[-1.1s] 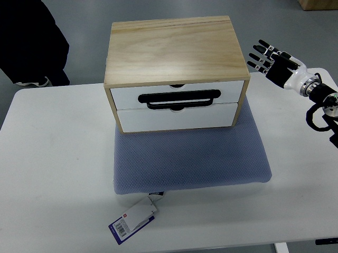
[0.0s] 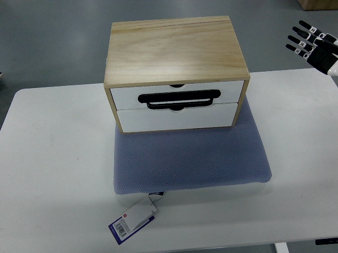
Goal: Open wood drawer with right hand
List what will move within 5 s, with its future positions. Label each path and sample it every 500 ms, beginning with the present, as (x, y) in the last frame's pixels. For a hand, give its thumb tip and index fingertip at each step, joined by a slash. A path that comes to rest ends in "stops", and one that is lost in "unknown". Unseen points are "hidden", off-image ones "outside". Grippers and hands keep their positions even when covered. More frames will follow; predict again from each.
black and white robot hand: (315, 42)/(300, 22) outside outside (241, 76)/(210, 17) (214, 102)/(182, 50) (196, 124)/(164, 78) (196, 130)/(166, 89) (196, 131)/(169, 92) (196, 137)/(169, 98) (198, 143)/(171, 104) (203, 148)/(175, 109)

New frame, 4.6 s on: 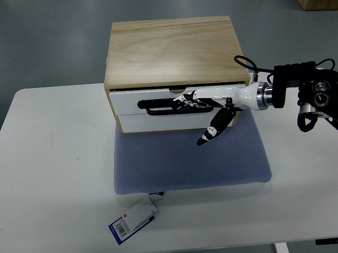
white-fronted wooden drawer with black handle: (178, 100) (178, 102) (179, 104) (179, 106) (179, 108) stops
black and white robot hand: (198, 144)/(171, 105) (204, 149)/(176, 110) (211, 154)/(181, 114) (214, 158)/(183, 118) (217, 163)/(184, 121) (220, 164)/(186, 123) (224, 166)/(189, 123) (233, 145)/(197, 101) outside outside (300, 48)/(278, 36)

